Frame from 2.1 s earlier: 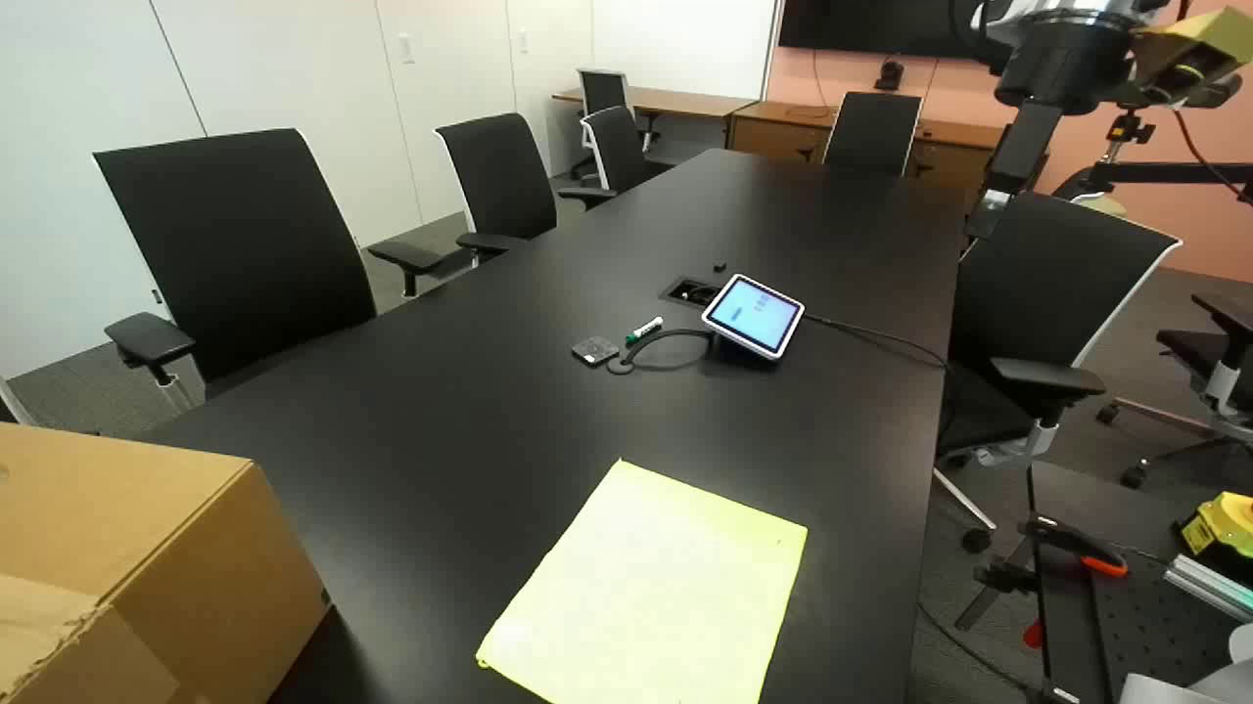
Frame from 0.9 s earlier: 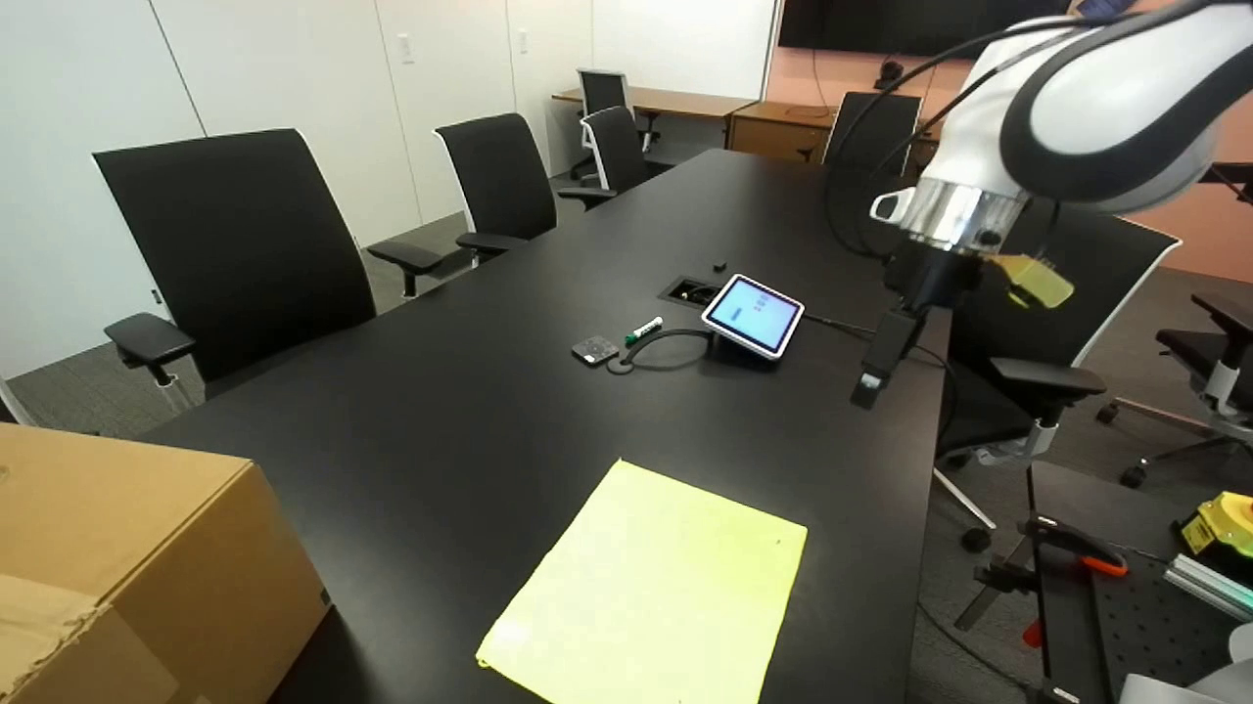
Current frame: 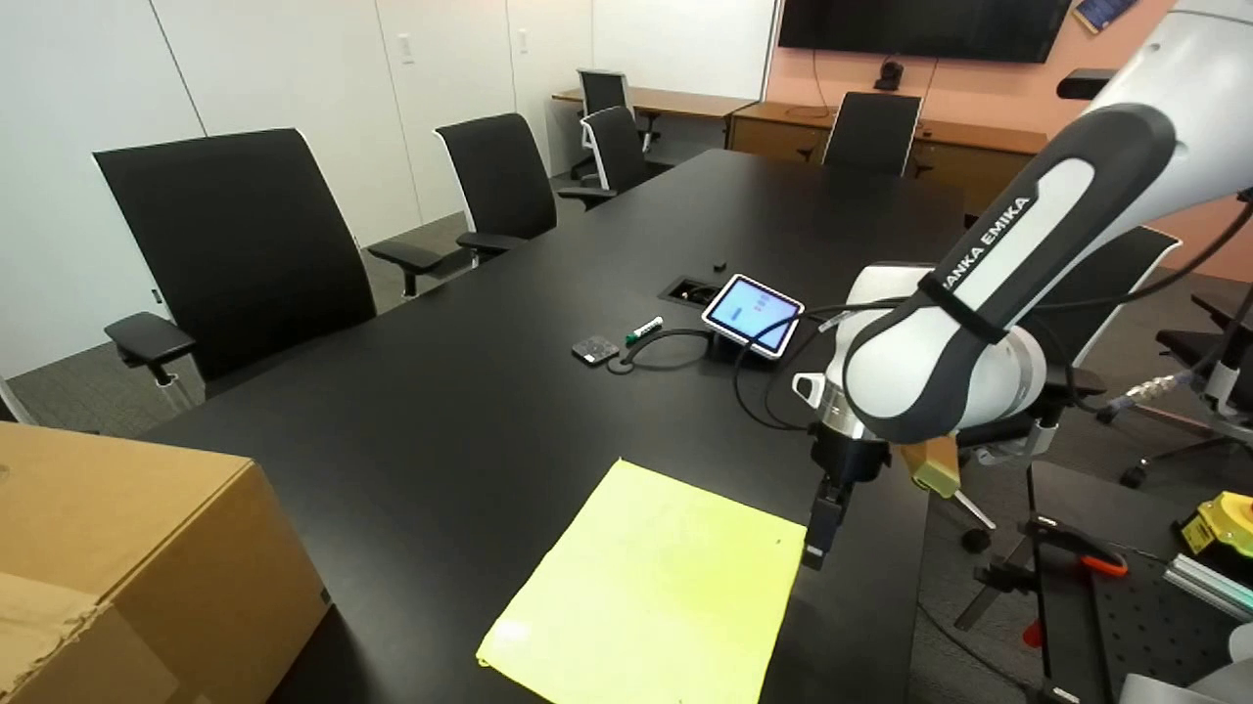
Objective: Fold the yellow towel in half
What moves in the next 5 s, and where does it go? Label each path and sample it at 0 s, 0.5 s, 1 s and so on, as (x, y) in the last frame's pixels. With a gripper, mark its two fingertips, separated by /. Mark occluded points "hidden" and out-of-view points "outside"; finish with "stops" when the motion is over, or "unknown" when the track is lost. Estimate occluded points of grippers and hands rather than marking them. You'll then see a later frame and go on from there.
yellow towel: (650, 600) (650, 600) (650, 600) (650, 600) (650, 600) (649, 599) (648, 598) (643, 598) (637, 598) (631, 598) (617, 596)
gripper: (825, 524)/(813, 563) (813, 540)/(804, 585) (801, 532)/(791, 577) (796, 536)/(782, 580) (792, 532)/(777, 575) (786, 527)/(772, 565) (776, 537)/(769, 555) (769, 545)/(766, 552) (765, 544)/(761, 550) (719, 512)/(714, 515) (666, 491)/(661, 493)

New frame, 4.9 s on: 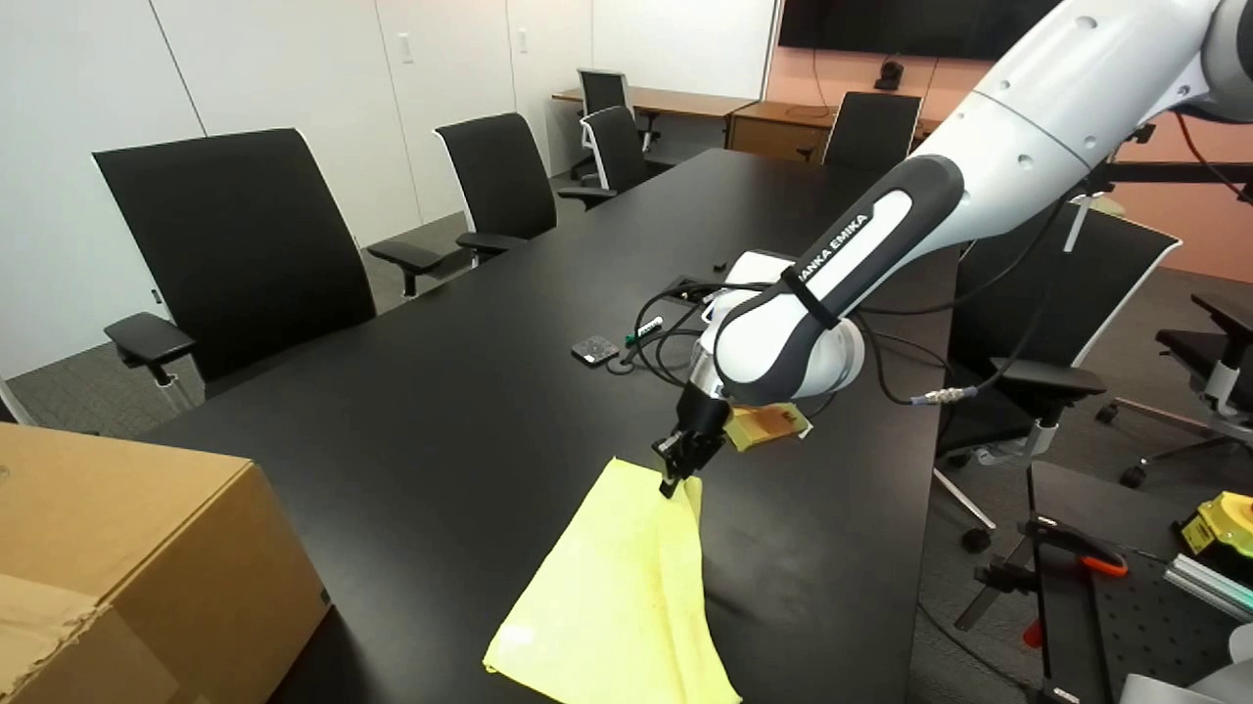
gripper: (673, 491)/(667, 493) (631, 498)/(626, 500) (623, 474)/(604, 481) (638, 486)/(596, 508) (684, 579)/(638, 618) (681, 650)/outside (692, 648)/outside (687, 635)/(669, 701) (669, 612)/(656, 678) (661, 606)/(652, 674) (659, 614)/(654, 684)

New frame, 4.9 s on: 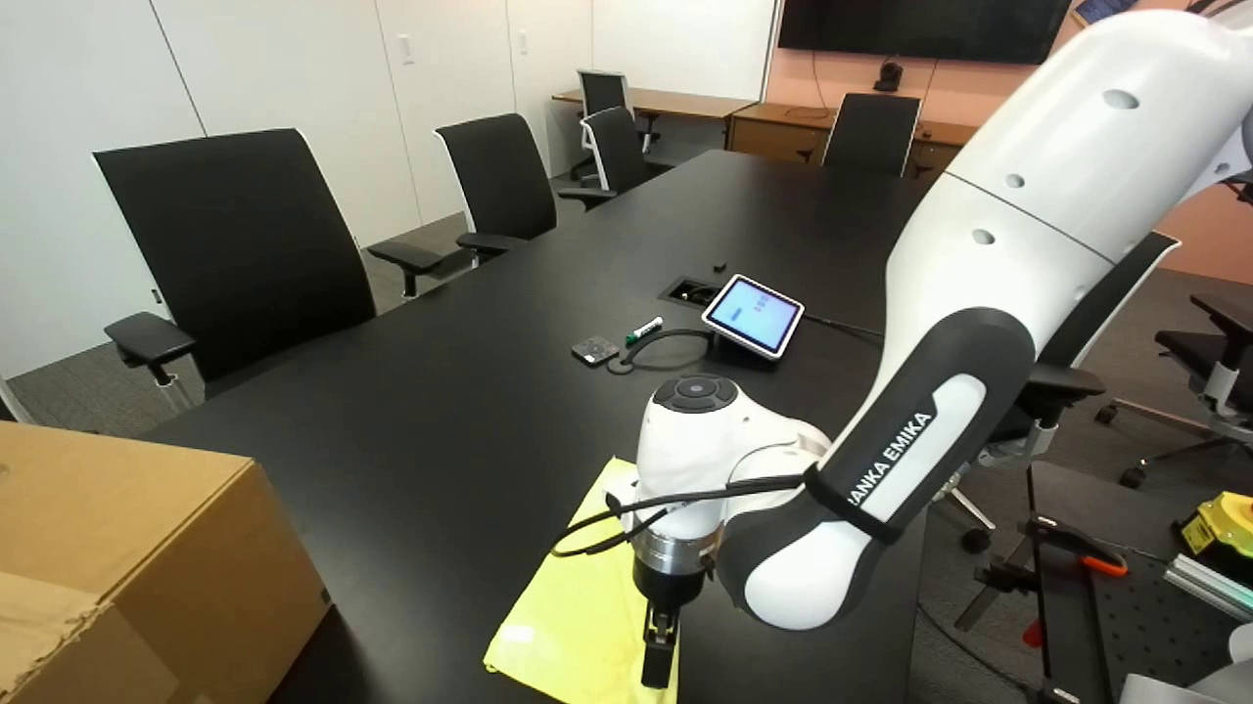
yellow towel: (603, 594) (603, 594) (603, 594) (603, 594) (597, 594) (592, 593) (585, 593) (581, 594) (570, 593) stops
gripper: (659, 610)/(653, 679) (656, 631)/(655, 702) (657, 651)/(657, 702) (648, 669)/(647, 678) (635, 665)/(635, 667) (592, 636)/(592, 638) (549, 640)/(549, 641) (528, 673)/(528, 675) (485, 634)/(482, 647) (499, 529)/(477, 574) (596, 452)/(555, 502)

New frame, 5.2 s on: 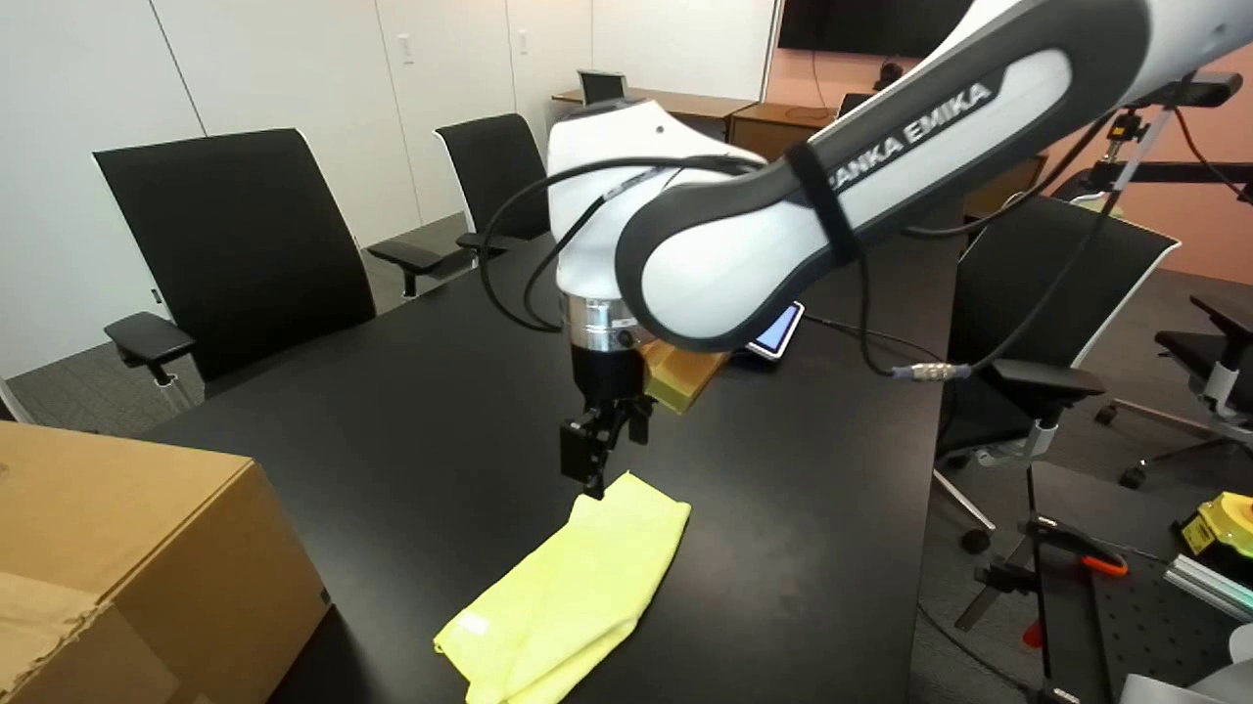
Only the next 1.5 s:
gripper: (635, 439)/(595, 490) (737, 392)/(700, 439) (865, 312)/(852, 348) (940, 272)/(945, 299)

